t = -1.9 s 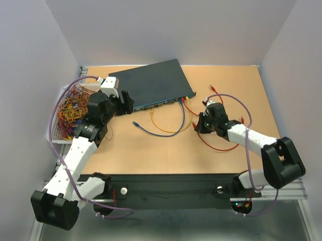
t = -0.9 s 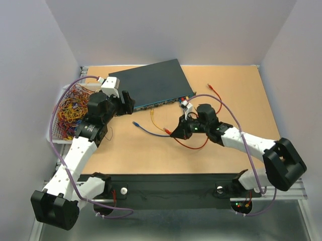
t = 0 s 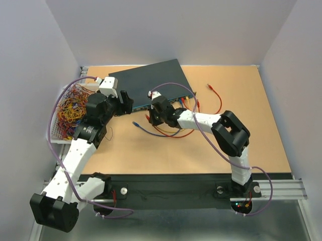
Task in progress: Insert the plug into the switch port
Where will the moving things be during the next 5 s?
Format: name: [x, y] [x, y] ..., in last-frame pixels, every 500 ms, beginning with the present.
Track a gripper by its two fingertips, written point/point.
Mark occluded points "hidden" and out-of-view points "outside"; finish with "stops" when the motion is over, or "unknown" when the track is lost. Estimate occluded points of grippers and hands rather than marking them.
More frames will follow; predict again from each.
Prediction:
red network cable: [179, 137] [184, 131] [164, 134] [160, 136] [157, 137] [156, 135] [146, 127] [133, 127] [128, 126] [130, 124] [132, 124]
robot's left gripper: [119, 99]/[133, 100] [130, 94]/[142, 99] [137, 99]/[143, 112] [138, 106]/[140, 116] [140, 104]/[142, 113] [141, 107]/[142, 110] [130, 87]/[131, 87] [119, 90]/[120, 89] [115, 90]/[117, 89] [117, 90]/[119, 89] [119, 89]/[121, 89]
robot's right gripper: [150, 121]/[150, 121] [162, 107]/[162, 107] [150, 119]/[150, 119] [147, 123]/[147, 123] [148, 124]/[148, 124] [146, 121]/[146, 121] [145, 111]/[148, 104] [119, 112]/[129, 103] [124, 106]/[131, 99] [125, 101]/[125, 101] [128, 105]/[129, 104]

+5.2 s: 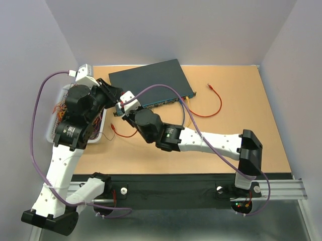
red network cable: [133, 124] [137, 124] [141, 127] [141, 127] [142, 134] [142, 149] [139, 153] [137, 155] stops
robot's left gripper: [120, 90]/[122, 89] [123, 92]/[124, 92] [126, 93]/[127, 92] [125, 92]/[127, 92] [120, 94]/[131, 93] [129, 97]/[138, 99] [131, 97]/[136, 99] [133, 98]/[133, 98] stops
robot's right gripper: [129, 105]/[129, 105] [134, 109]/[134, 109] [137, 108]/[145, 102] [133, 104]/[133, 104] [141, 105]/[141, 105] [135, 120]/[135, 120] [132, 120]/[132, 120] [131, 118]/[131, 118] [130, 113]/[135, 106] [129, 107]/[132, 103] [127, 112]/[130, 108]

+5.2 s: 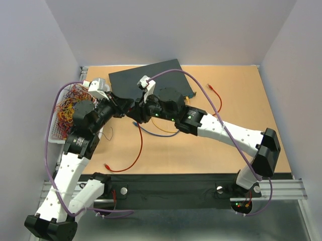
robot's left gripper: [132, 99]/[133, 99] [132, 99]/[132, 99] [131, 99]/[132, 99] [131, 99]/[132, 99] [131, 99]/[132, 99] [131, 98]/[132, 98] [131, 98]/[132, 98] [131, 98]/[132, 98] [120, 100]/[133, 99] [105, 98]/[120, 96] [108, 103]/[122, 101]
robot's right gripper: [126, 114]/[129, 111] [128, 112]/[129, 110] [127, 112]/[131, 108] [128, 110]/[132, 107] [129, 109]/[132, 106] [127, 108]/[131, 105] [128, 108]/[129, 107] [128, 108]/[129, 108] [137, 115]/[137, 115] [141, 120]/[141, 120] [143, 115]/[143, 115]

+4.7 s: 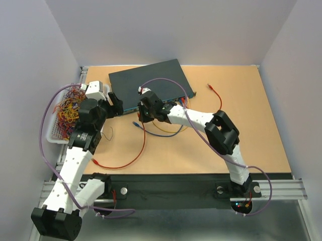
red network cable: [136, 157] [132, 151] [129, 149] stops

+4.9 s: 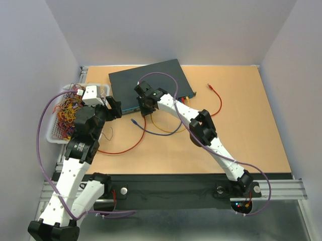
red network cable: [129, 150] [129, 147] [128, 148] [126, 149] [121, 147] [119, 144] stops
blue network cable: [167, 134] [167, 134] [167, 134] [165, 133] [161, 133] stops
yellow network cable: [176, 131] [176, 131] [176, 131] [174, 130] [170, 130] stops
red network cable: [210, 115] [210, 115] [210, 115] [209, 115] [205, 116] stops
robot's right gripper: [144, 114]/[144, 114] [144, 112]/[144, 112] [144, 112]/[144, 112] [142, 109]/[142, 109] [136, 106]/[136, 106] [132, 104]/[137, 104] [137, 102]/[147, 102] [146, 98]/[157, 98] [180, 113]/[193, 111] [191, 118]/[206, 116] [190, 119]/[206, 116]

